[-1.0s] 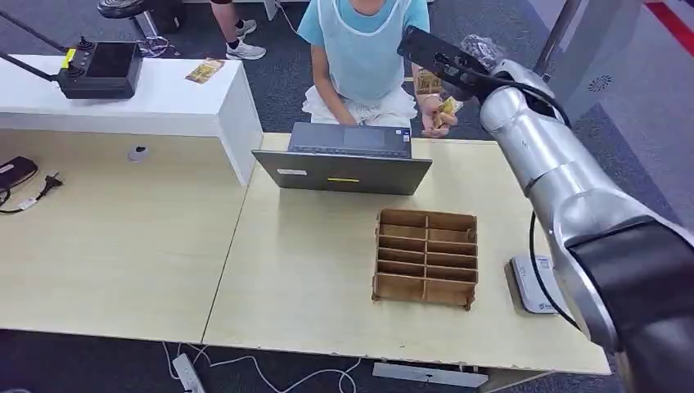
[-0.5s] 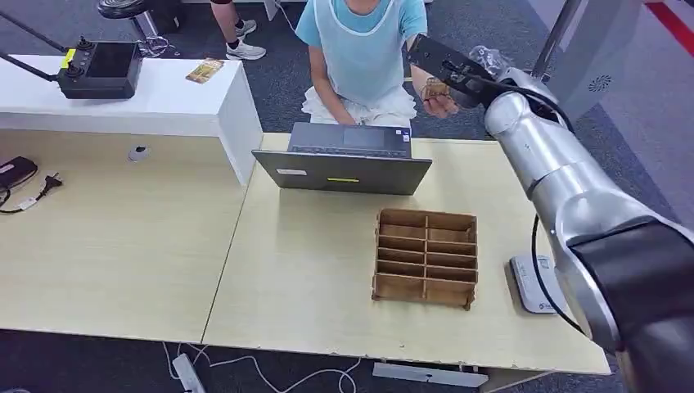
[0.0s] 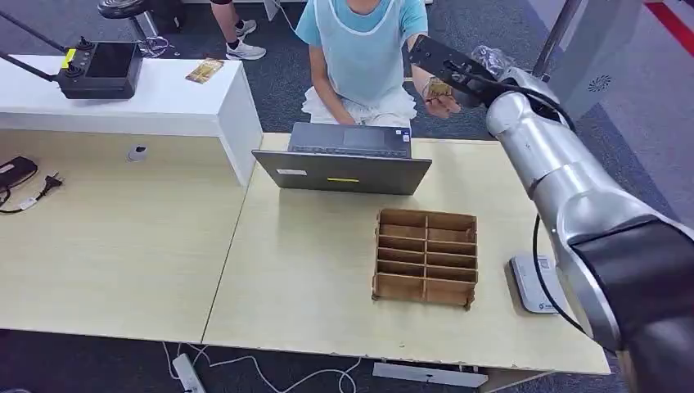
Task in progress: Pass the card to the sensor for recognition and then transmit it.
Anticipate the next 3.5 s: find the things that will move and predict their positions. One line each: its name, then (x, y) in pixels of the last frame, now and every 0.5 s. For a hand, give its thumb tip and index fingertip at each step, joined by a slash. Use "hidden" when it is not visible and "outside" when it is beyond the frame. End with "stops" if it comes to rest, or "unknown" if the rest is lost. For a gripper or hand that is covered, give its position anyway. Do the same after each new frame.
brown printed card: (437, 84) (437, 82) (438, 79) (441, 99) (445, 150) stops
yellow printed card: (441, 88) (453, 86) (460, 83) (457, 97) (452, 134) stops
robot hand: (445, 86)/(465, 62) (456, 87)/(487, 34) (465, 68)/(505, 5) (477, 68)/(515, 24) (512, 107)/(536, 75) (513, 181)/(535, 144) (502, 219)/(518, 175) (497, 235)/(510, 187)
human hand on the left: (357, 127)/(354, 134) (357, 127)/(354, 134) (357, 127)/(354, 133) (356, 119)/(353, 126) (357, 108)/(355, 118) (368, 118)/(365, 130) stops
human hand on the right: (441, 93)/(455, 102) (440, 94)/(456, 99) (442, 90)/(460, 93) (441, 106)/(460, 106) (443, 147)/(461, 144) (442, 150)/(460, 148) stops

